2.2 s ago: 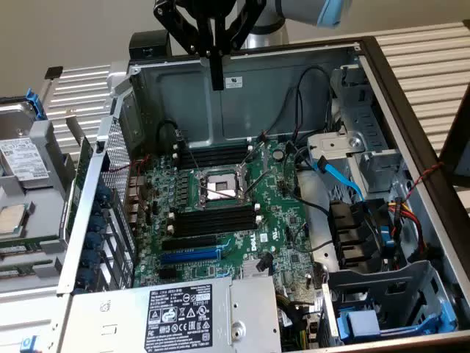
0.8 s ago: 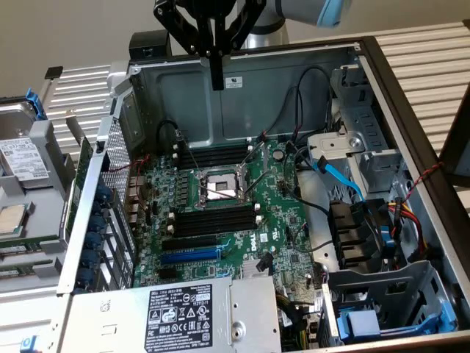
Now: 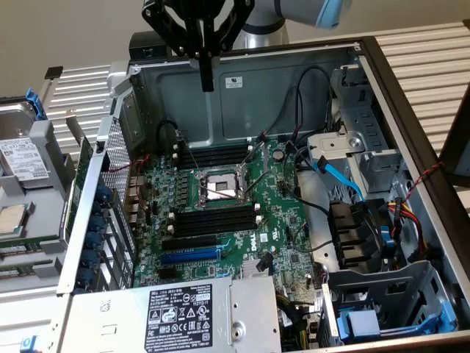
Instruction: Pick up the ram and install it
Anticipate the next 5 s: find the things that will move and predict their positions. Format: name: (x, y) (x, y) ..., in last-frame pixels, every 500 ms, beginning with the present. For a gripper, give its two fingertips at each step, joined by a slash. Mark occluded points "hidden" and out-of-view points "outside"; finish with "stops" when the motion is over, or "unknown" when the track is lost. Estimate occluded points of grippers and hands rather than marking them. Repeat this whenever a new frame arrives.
black two-finger gripper: (208, 92)/(209, 90) (196, 95)/(197, 93) (184, 99)/(185, 96) (172, 102)/(173, 100) (160, 106)/(162, 103) (143, 110)/(145, 107) (125, 114)/(128, 111) (106, 118)/(110, 114) (87, 122)/(91, 118) (68, 126)/(73, 121) (50, 129)/(54, 124)

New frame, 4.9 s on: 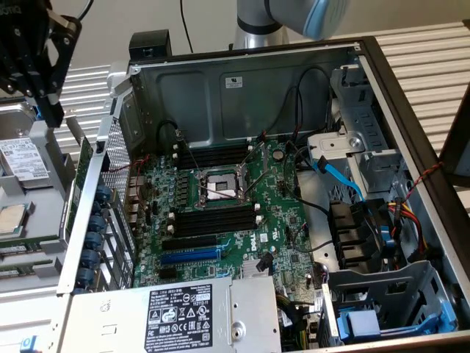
black two-finger gripper: (54, 128)/(58, 124) (41, 128)/(46, 124) (30, 128)/(35, 123) (17, 130)/(22, 125) (7, 130)/(11, 126) (2, 131)/(4, 127) (0, 132)/(0, 127) outside outside outside outside

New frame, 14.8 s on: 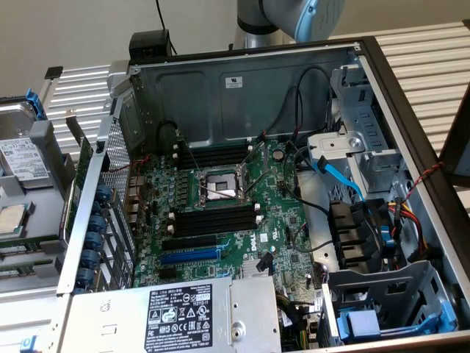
black two-finger gripper: outside outside outside outside (0, 247)/(6, 223) (1, 249)/(7, 225) (2, 252)/(10, 228) (4, 256)/(12, 232) (5, 259)/(14, 235) stops

